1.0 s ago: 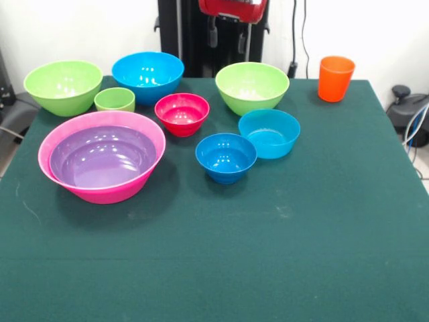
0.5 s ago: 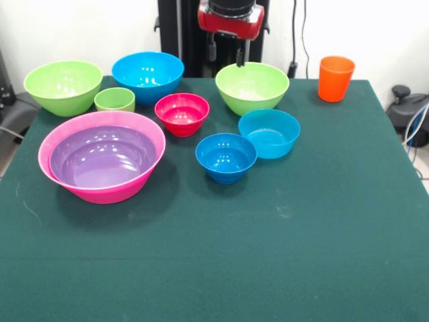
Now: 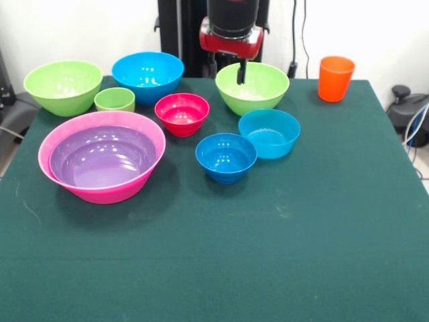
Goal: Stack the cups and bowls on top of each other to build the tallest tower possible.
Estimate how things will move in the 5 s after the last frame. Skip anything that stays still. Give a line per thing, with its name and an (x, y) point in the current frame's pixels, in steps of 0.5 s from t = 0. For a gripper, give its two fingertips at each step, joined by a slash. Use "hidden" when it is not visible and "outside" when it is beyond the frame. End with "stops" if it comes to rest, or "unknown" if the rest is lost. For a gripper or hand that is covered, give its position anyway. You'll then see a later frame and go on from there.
large green bowl: (252, 89) (252, 89) (252, 89) (252, 89) (252, 87) (254, 83) (257, 81) (267, 87) (271, 89) stops
gripper: (240, 83)/(219, 78) (239, 91)/(219, 87) (240, 91)/(221, 86) (240, 90)/(221, 86) (240, 92)/(221, 89) (239, 95)/(221, 93) (245, 96)/(226, 95) (247, 95)/(228, 94) (244, 89)/(224, 89) stops

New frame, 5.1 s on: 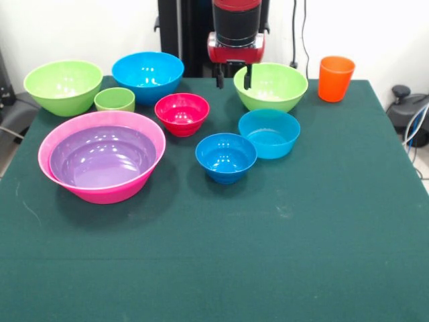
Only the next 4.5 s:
large green bowl: (271, 89) (271, 89) (271, 89) (271, 89) (271, 89) (273, 89) (280, 89) (281, 91) (278, 97) (274, 94)
translucent light blue bowl: (269, 134) (269, 134) (269, 134) (269, 134) (269, 134) (269, 134) (269, 134) (269, 136) (265, 149) (264, 150)
small blue bowl: (226, 158) (226, 158) (226, 158) (226, 158) (226, 158) (226, 158) (226, 158) (224, 159) (215, 165) (214, 170)
gripper: (247, 89)/(227, 88) (242, 89)/(222, 88) (242, 89)/(222, 88) (250, 91)/(230, 90) (255, 93)/(236, 93) (259, 94)/(241, 94) (251, 95)/(251, 95) (252, 95)/(252, 95) (245, 92)/(245, 92) (239, 83)/(239, 83)

